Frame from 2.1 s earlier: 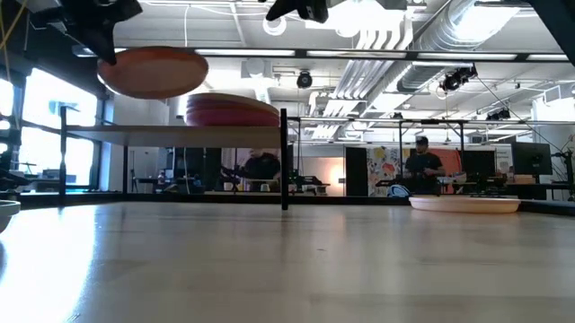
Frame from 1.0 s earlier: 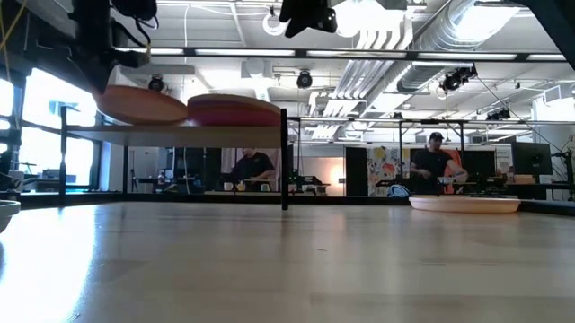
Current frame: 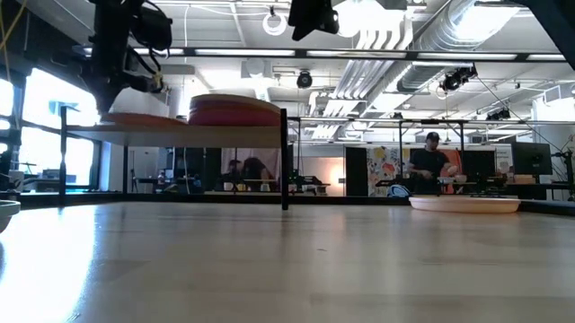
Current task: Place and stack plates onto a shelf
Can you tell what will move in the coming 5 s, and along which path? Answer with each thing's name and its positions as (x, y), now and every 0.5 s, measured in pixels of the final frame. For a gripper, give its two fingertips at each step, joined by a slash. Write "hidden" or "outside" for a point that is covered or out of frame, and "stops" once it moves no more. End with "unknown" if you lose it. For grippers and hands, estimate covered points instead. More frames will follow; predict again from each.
robot's left gripper: (102, 109)/(105, 110) (109, 112)/(112, 113) (134, 82)/(136, 80) (175, 50)/(176, 48) (178, 46)/(179, 43) (186, 64)/(187, 61) (187, 70)/(188, 68) (188, 72)/(190, 70) (189, 72)/(190, 70) (197, 67)/(198, 65) (224, 48)/(225, 45)
robot's right gripper: (292, 28)/(295, 39) (292, 30)/(296, 40) (303, 25)/(308, 37) (396, 61)/(397, 73) outside/(551, 159) outside outside outside (541, 177)/(541, 177) (417, 101)/(417, 101) (355, 52)/(355, 52)

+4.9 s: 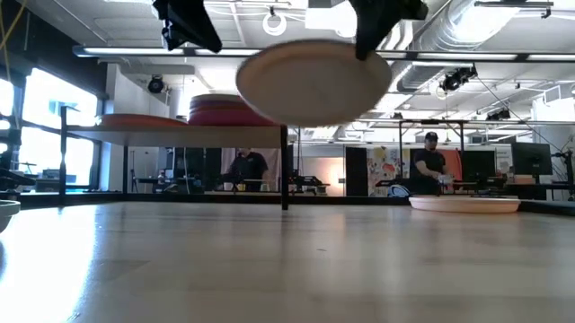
beige plate: (314, 83) (314, 61) (300, 63) (299, 65) (297, 65) (295, 60) (294, 60) (292, 50) (259, 49) (217, 54) (177, 72)
robot's left gripper: (220, 51)/(221, 49) (239, 38)/(240, 35) (242, 45)/(244, 43) (247, 59)/(249, 57) (249, 62)/(251, 60) (250, 61)/(250, 60) (250, 61)/(250, 61) (250, 60)/(250, 60) (221, 68)/(221, 68) (176, 63)/(176, 63) (136, 73)/(136, 73)
robot's right gripper: (361, 61)/(361, 61) (357, 43)/(357, 43) (343, 47)/(343, 47) (337, 47)/(337, 47) (333, 46)/(333, 46) (332, 43)/(332, 43) (334, 44)/(334, 44) (325, 40)/(331, 44) (329, 34)/(337, 39) (334, 34)/(340, 38) (334, 34)/(340, 38)

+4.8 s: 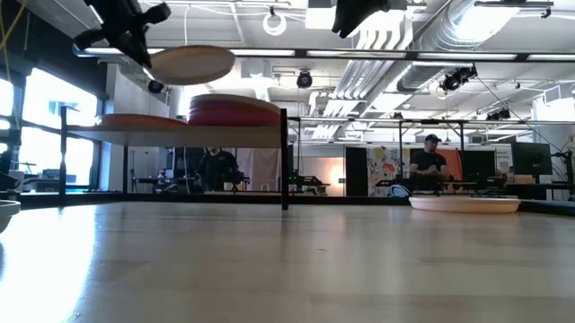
beige plate: (190, 65) (158, 84) (151, 98) (147, 108) (148, 111) (149, 112) (149, 113) stops
robot's left gripper: (150, 67)/(150, 67) (116, 78)/(116, 78) (99, 87)/(99, 87) (105, 100)/(105, 100) (104, 101)/(106, 101) (108, 102)/(110, 102) (108, 102)/(109, 102) (110, 102)/(113, 102) (106, 102)/(116, 102) (109, 103)/(119, 103) (120, 120)/(130, 120)

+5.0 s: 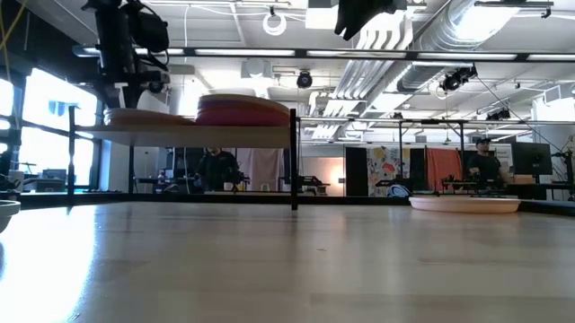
peach plate: (464, 204) (464, 204) (464, 204) (464, 204) (464, 204) (464, 204) (464, 204) (464, 204) (464, 204) (463, 202) (439, 153)
robot's left gripper: (120, 120)/(130, 120) (124, 124)/(133, 124) (133, 104)/(139, 103) (151, 51)/(154, 46) (141, 20)/(141, 12) (134, 11)/(133, 2) (139, 20)/(138, 12) (147, 35)/(148, 28) (154, 49)/(155, 43) (157, 55)/(158, 50) (159, 60)/(161, 55)
robot's right gripper: (337, 35)/(344, 40) (336, 35)/(344, 40) (336, 35)/(344, 40) (351, 41)/(359, 47) (358, 72)/(368, 74) (362, 106)/(371, 105) (420, 156)/(425, 152) (437, 193)/(442, 188) (450, 214)/(455, 210) (447, 208)/(447, 207) (440, 158)/(440, 158)

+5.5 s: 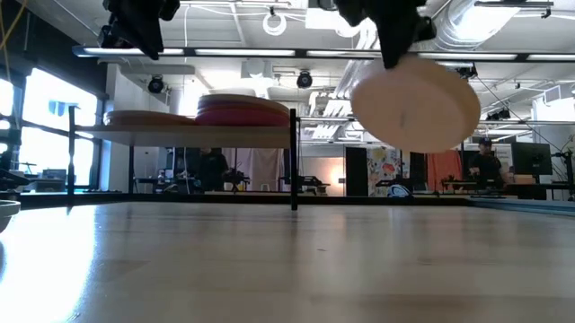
peach plate: (415, 104) (341, 50) (272, 29) (250, 18) (249, 20) (259, 30) (266, 38) (263, 43) (247, 66) (231, 77) (223, 60)
robot's left gripper: (157, 59)/(161, 54) (154, 52)/(158, 46) (154, 54)/(159, 48) (150, 46)/(157, 40) (168, 43)/(176, 37) (203, 52)/(209, 46) (205, 68)/(212, 62) (211, 72)/(212, 72) (211, 81)/(211, 81) (193, 98)/(193, 98) (187, 75)/(188, 75)
robot's right gripper: (390, 74)/(390, 74) outside outside outside (313, 17)/(313, 17) (336, 33)/(336, 33) (332, 38)/(332, 38) (329, 36)/(329, 36) (322, 36)/(317, 35) (330, 44)/(328, 44) (326, 72)/(326, 69)

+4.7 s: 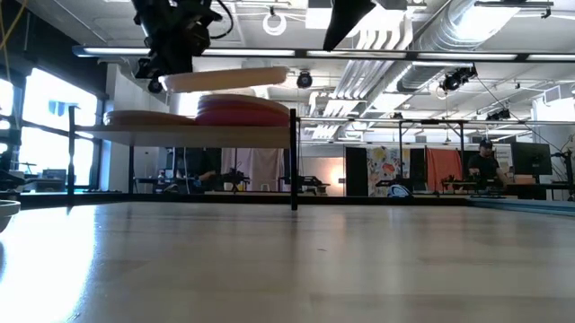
peach plate: (225, 79) (210, 64) (181, 75) (160, 85) (146, 95) (149, 102) (154, 103) (154, 105) (152, 113) stops
robot's left gripper: (191, 92)/(191, 92) (182, 65)/(183, 64) (139, 71)/(139, 71) (111, 76)/(112, 76) (102, 80)/(103, 80) (112, 92)/(113, 92) (111, 91)/(116, 92) (112, 91)/(121, 92) (109, 90)/(118, 90) (126, 98)/(135, 98) (136, 118)/(145, 119)
robot's right gripper: (326, 51)/(326, 50) (327, 85)/(327, 80) (323, 99)/(322, 97) (324, 102)/(323, 101) stops

